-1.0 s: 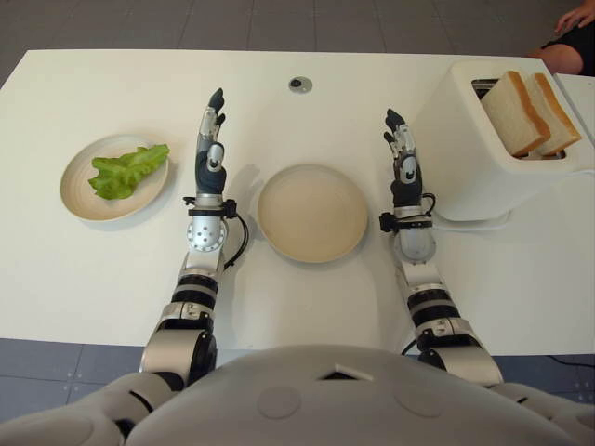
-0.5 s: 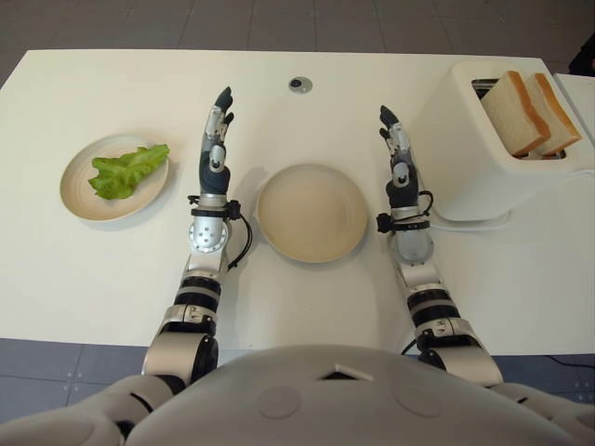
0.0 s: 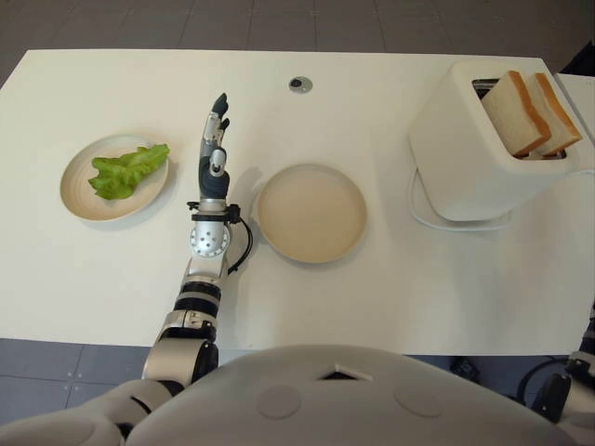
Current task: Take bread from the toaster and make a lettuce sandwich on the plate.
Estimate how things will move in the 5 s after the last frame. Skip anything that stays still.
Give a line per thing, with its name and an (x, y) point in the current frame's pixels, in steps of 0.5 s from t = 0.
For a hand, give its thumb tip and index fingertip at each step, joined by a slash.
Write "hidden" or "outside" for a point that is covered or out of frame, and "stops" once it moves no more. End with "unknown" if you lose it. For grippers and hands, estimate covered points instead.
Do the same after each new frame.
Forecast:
slice of white bread: (544, 117) (541, 113) (556, 65) (367, 152) (322, 214) (316, 213) (316, 213) (316, 213) (319, 214) stops
slice of white bread: (512, 116) (506, 113) (508, 114) (509, 114) (509, 114) (509, 114) (509, 114) (509, 114) (509, 114) (513, 109) (519, 101)
green lettuce leaf: (125, 171) (125, 171) (125, 171) (125, 171) (125, 171) (123, 170) (162, 175) (269, 191) (321, 205) (324, 211) (317, 213)
left robot hand: (219, 150)/(224, 94) (221, 149)/(226, 92) (219, 151)/(225, 92) (217, 144)/(219, 74) (189, 148)/(170, 77) (144, 164)/(109, 128) (179, 179)/(165, 155) (274, 199)/(276, 175) (325, 211)/(337, 179) (315, 201)/(330, 163) (284, 181)/(298, 140)
right robot hand: outside (541, 136)/(575, 111) (583, 97)/(593, 84) (398, 149)/(411, 125) (349, 204)/(348, 173) (353, 211)/(339, 156) (361, 203)/(344, 136) (399, 178)/(387, 106) (479, 143)/(501, 60) (525, 120)/(562, 55) (528, 111)/(557, 83)

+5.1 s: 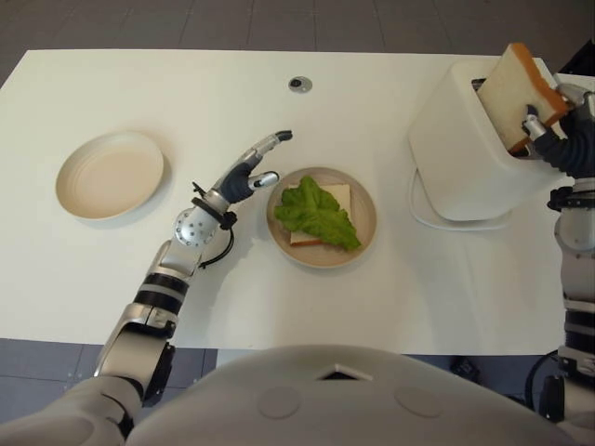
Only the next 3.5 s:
slice of white bread: (322, 215) (322, 215) (322, 216) (319, 218) (317, 221) (316, 218) (319, 190) (322, 163)
slice of white bread: (520, 99) (382, 131) (321, 194) (321, 200) (322, 207) (323, 206) (324, 176) (325, 147)
green lettuce leaf: (315, 214) (315, 214) (316, 216) (313, 222) (310, 228) (308, 227) (310, 196) (312, 164)
beige round plate: (322, 217) (322, 217) (322, 217) (319, 219) (317, 221) (316, 217) (317, 188) (319, 158)
left robot hand: (278, 177)/(292, 136) (179, 158)/(175, 49) (278, 244)/(304, 145) (276, 256)/(310, 166) (275, 268)/(317, 187) (273, 270)/(318, 198) (272, 231)/(300, 171) (271, 192)/(282, 143)
right robot hand: (529, 110)/(556, 89) (410, 119)/(428, 89) (337, 171)/(345, 155) (355, 198)/(348, 170) (373, 225)/(350, 184) (387, 239)/(355, 191) (384, 202)/(367, 165) (381, 164)/(378, 139)

